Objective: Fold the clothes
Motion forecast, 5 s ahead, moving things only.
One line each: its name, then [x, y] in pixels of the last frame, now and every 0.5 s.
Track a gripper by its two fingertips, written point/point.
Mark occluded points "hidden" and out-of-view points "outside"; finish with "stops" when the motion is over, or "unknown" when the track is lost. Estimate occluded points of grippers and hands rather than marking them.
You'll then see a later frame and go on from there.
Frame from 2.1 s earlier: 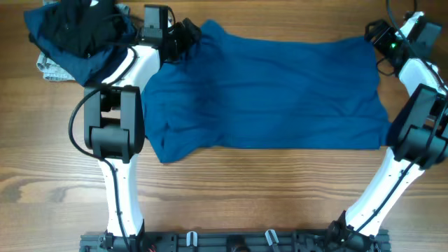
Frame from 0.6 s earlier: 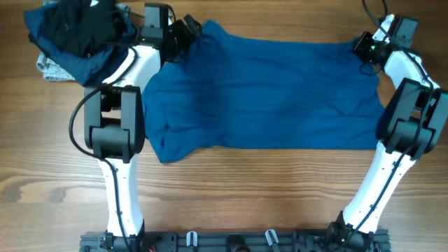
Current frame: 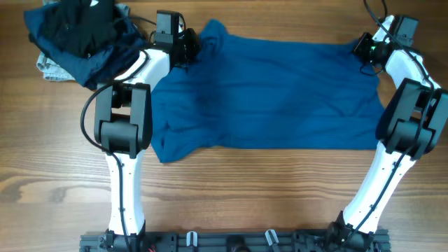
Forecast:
blue t-shirt: [259, 94] [259, 94] [258, 101] [257, 112] [257, 112] [256, 113] [256, 114] [253, 115] [244, 115] stops
robot's left gripper: [199, 44]/[199, 44] [193, 36]/[193, 36] [182, 49]/[182, 49] [170, 86]/[170, 86] [146, 105]/[164, 98] [162, 98]/[171, 95] [180, 103]/[180, 103] [162, 116]/[162, 116] [133, 125]/[133, 125] [166, 104]/[166, 104] [210, 110]/[210, 110]
robot's right gripper: [355, 47]/[355, 47] [361, 42]/[361, 42] [371, 58]/[371, 58] [373, 80]/[374, 80] [367, 92]/[383, 101] [356, 85]/[376, 97] [348, 96]/[355, 100] [342, 105]/[348, 108] [351, 90]/[365, 98] [329, 74]/[332, 76] [293, 119]/[293, 119]

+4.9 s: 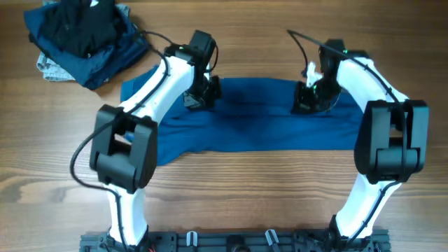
blue t-shirt: [244, 115] [244, 115] [244, 115] [244, 115] [244, 115] [244, 115] [244, 115] [244, 115] [242, 115] [242, 115] [257, 116]
robot's left gripper: [212, 107]/[212, 107] [185, 118]/[185, 118] [168, 111]/[168, 111] [176, 101]/[176, 101] [175, 114]/[175, 114] [153, 114]/[153, 114] [130, 112]/[163, 100] [130, 111]/[163, 98] [132, 107]/[165, 94] stops
robot's right gripper: [293, 114]/[293, 114] [303, 118]/[304, 118] [339, 119]/[339, 119] [332, 97]/[333, 98] [343, 115]/[345, 116] [363, 110]/[365, 111] [380, 90]/[409, 109] [371, 106]/[393, 123] [356, 108]/[373, 124] [346, 121]/[346, 121] [383, 110]/[383, 111]

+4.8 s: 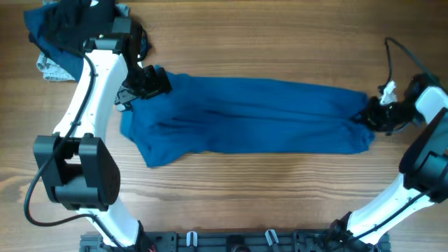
blue t-shirt: [244, 116] [268, 115] [254, 115] stops
robot's right gripper: [355, 121]/[355, 121] [372, 104]/[373, 104] [324, 109]/[340, 111] [344, 82]/[358, 86] [334, 108]/[334, 108] [318, 115]/[318, 115] [352, 90]/[354, 91] [326, 118]/[326, 118] [322, 110]/[324, 111] [320, 106]/[325, 109] [360, 97]/[387, 108]

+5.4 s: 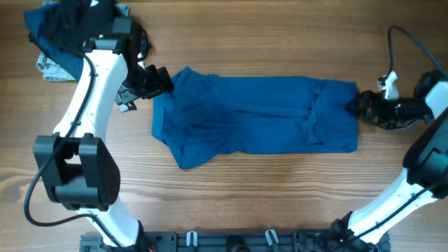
blue t-shirt: [251, 115] [251, 115] [248, 116] [270, 115] [265, 115] [263, 115] [264, 115] [263, 115] [262, 115] stops
robot's right gripper: [345, 108]/[362, 118] [329, 105]/[343, 112] [329, 116]/[329, 116] [368, 106]/[368, 107] [336, 105]/[337, 105] [368, 95]/[369, 95] [346, 89]/[347, 89] [363, 89]/[364, 89] [360, 96]/[362, 96] [324, 99]/[326, 99] [268, 111]/[300, 109]

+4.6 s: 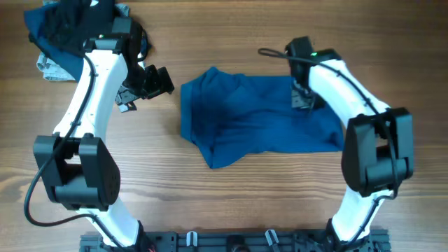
robot's left gripper: [137, 107]/[169, 93] [137, 107]/[169, 93] [137, 108]/[169, 94] [137, 108]/[169, 94] [137, 107]/[169, 93] [137, 109]/[169, 95] [137, 109]/[169, 95] [137, 109]/[169, 96] [138, 106]/[169, 92] [168, 116]/[194, 107] [164, 113]/[188, 105]
robot's right gripper: [308, 106]/[314, 105] [269, 98]/[302, 97] [291, 88]/[292, 88] [282, 83]/[283, 83] [317, 65]/[317, 66] [292, 93]/[292, 93] [309, 110]/[309, 110] [301, 131]/[301, 132] [305, 108]/[312, 112] [300, 101]/[328, 114] [299, 105]/[328, 117]

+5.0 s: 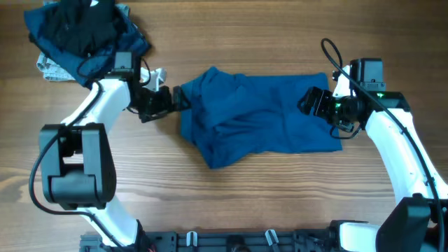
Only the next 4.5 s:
blue t-shirt: [259, 115] [259, 115] [261, 115] [262, 115] [249, 114] [228, 111] [212, 109] [222, 108] [230, 108] [236, 108]
robot's left gripper: [164, 113]/[188, 105] [171, 114]/[192, 104] [194, 116]/[212, 107] [202, 118]/[219, 111] [209, 118]/[221, 114] [210, 120]/[210, 119] [152, 105]/[152, 105] [181, 100]/[182, 100] [208, 88]/[208, 88] [235, 93]/[238, 93]
robot's right gripper: [299, 105]/[328, 117] [299, 106]/[328, 119] [299, 107]/[327, 119] [299, 108]/[327, 120] [298, 108]/[326, 120] [298, 108]/[326, 120] [298, 104]/[326, 117] [299, 101]/[327, 112] [293, 109]/[320, 121] [285, 110]/[311, 122]

